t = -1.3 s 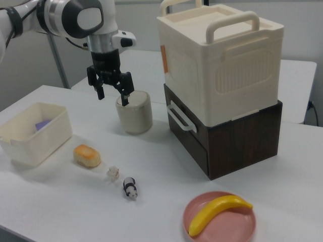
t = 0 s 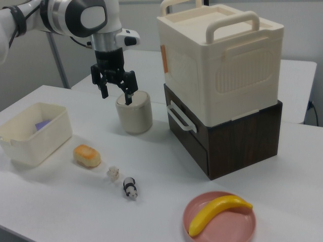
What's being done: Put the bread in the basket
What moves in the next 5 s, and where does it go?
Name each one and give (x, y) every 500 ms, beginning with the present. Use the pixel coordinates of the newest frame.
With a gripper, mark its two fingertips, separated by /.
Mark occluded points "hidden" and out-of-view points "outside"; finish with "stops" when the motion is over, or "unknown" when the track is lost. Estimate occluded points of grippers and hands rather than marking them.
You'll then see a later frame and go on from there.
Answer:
golden bread roll: (87, 156) (87, 156) (87, 156) (87, 156) (87, 156) (87, 156) (88, 156) (88, 156) (81, 141) (72, 124) (63, 106)
gripper: (129, 103)/(107, 98) (123, 102)/(101, 97) (115, 108)/(90, 111) (101, 119)/(75, 127) (93, 132)/(70, 142) (97, 145)/(75, 156) (99, 151)/(78, 162) (99, 152)/(83, 161) (95, 155)/(92, 157) (96, 128)/(94, 130) (68, 108)/(64, 109)

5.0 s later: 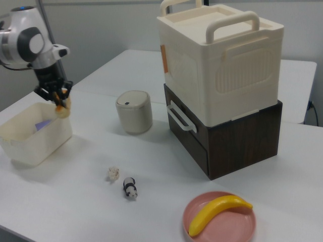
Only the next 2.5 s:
golden bread roll: (63, 104) (35, 107) hidden hidden hidden hidden
gripper: (65, 108)/(61, 108) (35, 110)/(31, 110) (34, 111)/(18, 113) (40, 110)/(16, 112) (85, 92)/(65, 91) (107, 90)/(88, 86)

